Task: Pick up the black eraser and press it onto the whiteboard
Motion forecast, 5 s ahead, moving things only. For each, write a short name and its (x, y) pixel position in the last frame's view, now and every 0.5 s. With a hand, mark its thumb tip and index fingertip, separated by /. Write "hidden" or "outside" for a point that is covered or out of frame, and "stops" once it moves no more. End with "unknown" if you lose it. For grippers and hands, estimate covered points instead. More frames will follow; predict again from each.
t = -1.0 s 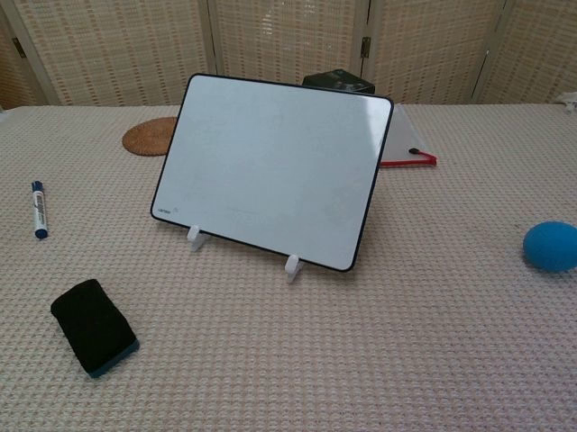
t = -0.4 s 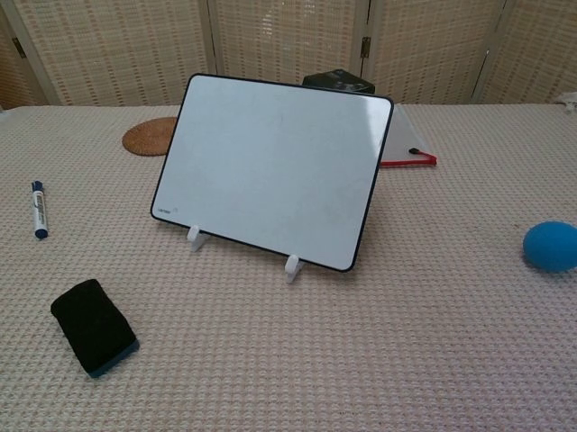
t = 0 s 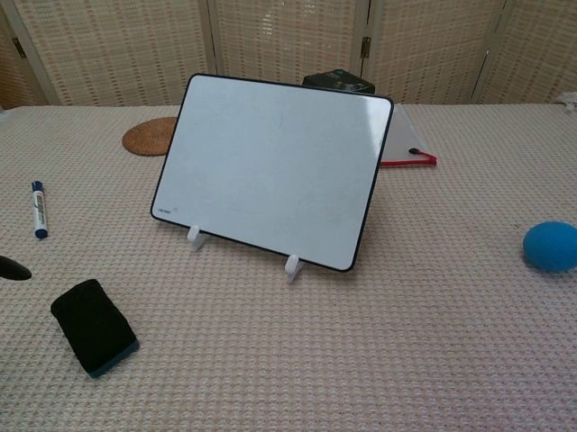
black eraser: (95, 328) (95, 328) (95, 328) (95, 328) (88, 331) (87, 315) (107, 237) (151, 180) (185, 158) (213, 166) (230, 167)
five-fingered robot hand: (0, 347)/(29, 274) (0, 339)/(98, 271) (14, 337)/(116, 275) (26, 355)/(128, 296) (46, 357)/(117, 314) (67, 334)/(113, 301) (101, 265)/(130, 222) (149, 204)/(166, 160) (186, 181)/(198, 138) (212, 188)/(225, 148) (227, 192)/(243, 151)

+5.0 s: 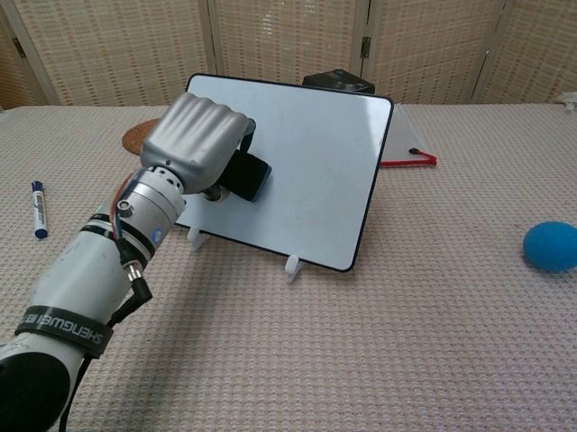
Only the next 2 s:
five-fingered robot hand: (227, 192)/(243, 151) (235, 196)/(267, 127) (190, 193)/(227, 96) (89, 214)/(125, 104) outside

